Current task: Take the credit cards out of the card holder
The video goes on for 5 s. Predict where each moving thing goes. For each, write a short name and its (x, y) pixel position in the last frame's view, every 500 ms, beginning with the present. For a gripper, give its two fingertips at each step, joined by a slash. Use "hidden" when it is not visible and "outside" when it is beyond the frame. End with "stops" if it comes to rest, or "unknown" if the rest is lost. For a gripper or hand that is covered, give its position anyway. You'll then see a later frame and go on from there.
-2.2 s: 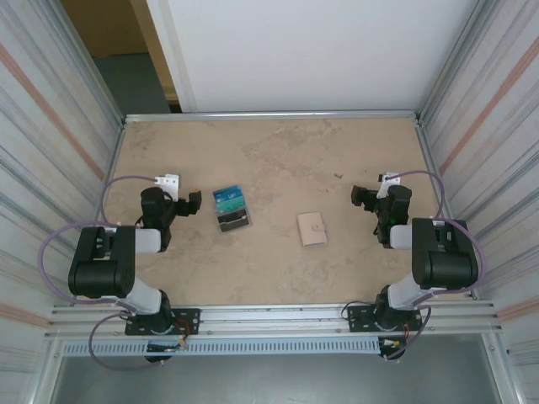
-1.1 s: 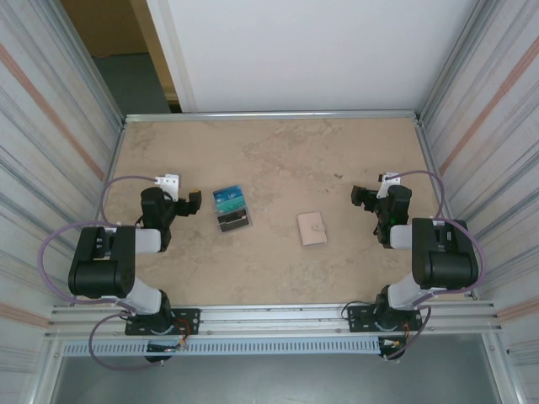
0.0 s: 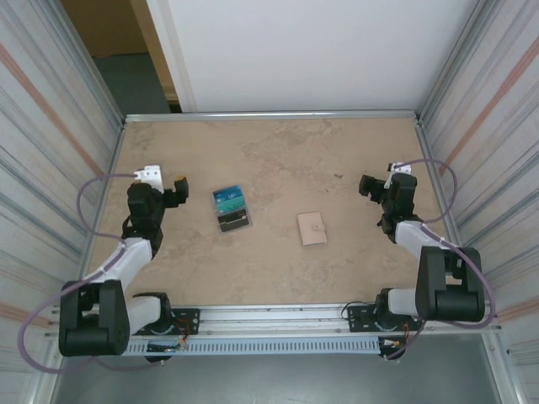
pink card holder: (312, 229) (312, 229) (312, 229) (312, 229) (312, 229) (312, 229) (310, 229) (308, 228) (302, 223) (292, 215) (282, 207)
robot's left gripper: (148, 180)/(178, 177) (149, 180)/(178, 173) (188, 192)/(218, 192) (192, 195)/(222, 194) (193, 194)/(223, 193) (196, 193)/(225, 191) (196, 193)/(225, 191) (195, 191)/(224, 187) (215, 185)/(242, 181) (254, 189)/(274, 190) (262, 192)/(279, 194)
robot's right gripper: (371, 175)/(400, 182) (348, 187)/(376, 194) (320, 213)/(348, 217) (305, 218)/(333, 220) (303, 221)/(331, 222) (299, 222)/(327, 223) (297, 230)/(325, 228) (298, 228)/(316, 226) (288, 217)/(305, 213) (276, 210)/(292, 204) (269, 208)/(285, 201)

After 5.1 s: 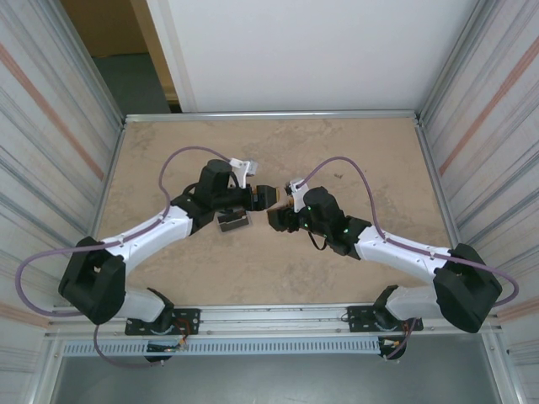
pink card holder: (280, 205) (276, 199) (268, 211) (271, 218) (271, 216) (283, 203) (283, 202) (282, 201) (278, 196) (275, 192) (274, 193)
robot's left gripper: (265, 193)/(279, 194) (270, 191)/(272, 191) (265, 195)/(266, 197) (270, 201)/(270, 203) (269, 197)/(270, 202) (261, 204)/(268, 215) (273, 207)/(278, 218) (278, 208)/(279, 211) (271, 201)/(273, 203) stops
robot's right gripper: (269, 208)/(285, 201) (266, 206)/(290, 195) (287, 195)/(300, 187) (275, 204)/(279, 199) (275, 201)/(275, 200) (289, 188)/(290, 187) (289, 187)/(290, 187) (288, 187)/(288, 187) (297, 186)/(308, 186) (281, 189)/(292, 190) (277, 188)/(287, 189)

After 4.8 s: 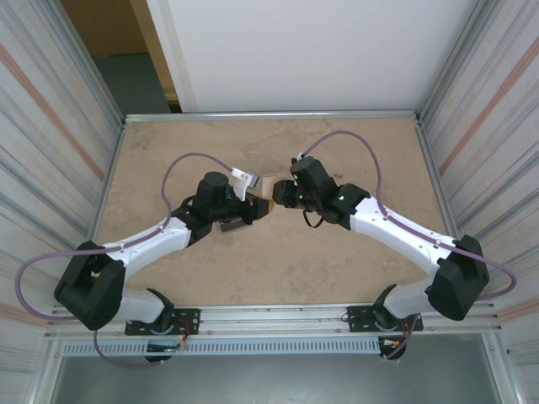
robot's right gripper: (277, 187)/(288, 189) (275, 188)/(286, 189) (278, 188)/(283, 189) (280, 188)/(280, 188) (281, 189)/(282, 189) (287, 188)/(287, 188) (292, 188)/(296, 189) (292, 187)/(299, 188) (295, 190)/(300, 189) (295, 193)/(299, 189) (295, 197)/(298, 192)

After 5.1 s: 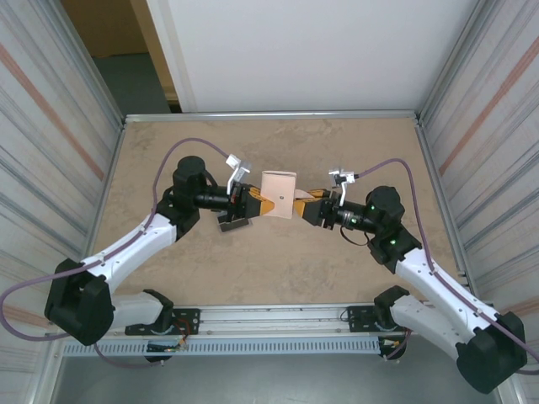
robot's left gripper: (273, 202)/(273, 204) (272, 201)/(272, 204) (272, 202)/(272, 205) (273, 206)/(273, 208) (275, 199)/(276, 207) (276, 191)/(282, 205) (269, 187)/(284, 199) (268, 187)/(277, 192) (267, 190)/(271, 191) (269, 193)/(270, 194) (272, 196)/(273, 197)

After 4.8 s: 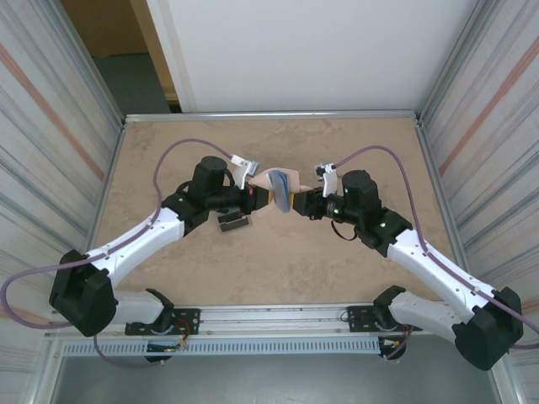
robot's right gripper: (290, 193)/(296, 191) (285, 194)/(296, 190) (276, 205)/(295, 197) (277, 203)/(296, 195) (281, 198)/(297, 192) (285, 196)/(296, 191) (284, 196)/(296, 190) (286, 195)/(299, 188) (283, 201)/(300, 192) (284, 201)/(301, 193) (286, 198)/(302, 191)

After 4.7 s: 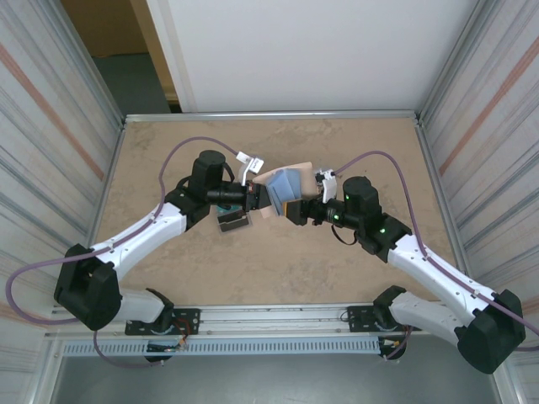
pink card holder: (284, 190) (285, 189) (285, 189) (286, 188) (286, 188) (286, 188) (294, 191) (305, 193) (301, 207) (291, 224) (292, 228)
robot's left gripper: (280, 196)/(280, 196) (280, 197)/(281, 198) (282, 196)/(283, 196) (282, 195)/(282, 195) (282, 195)/(282, 196) (282, 197)/(282, 197) (280, 196)/(281, 197) (257, 189)/(268, 193) (247, 192)/(268, 199) (247, 196)/(270, 204) (247, 199)/(272, 208)
robot's right gripper: (284, 200)/(301, 193) (291, 194)/(305, 189) (303, 182)/(317, 179) (299, 189)/(315, 183) (298, 190)/(313, 184) (303, 183)/(310, 181) (307, 182)/(308, 182) (324, 188)/(325, 189) (319, 203)/(320, 203) (303, 221)/(303, 221) (305, 221)/(306, 221)

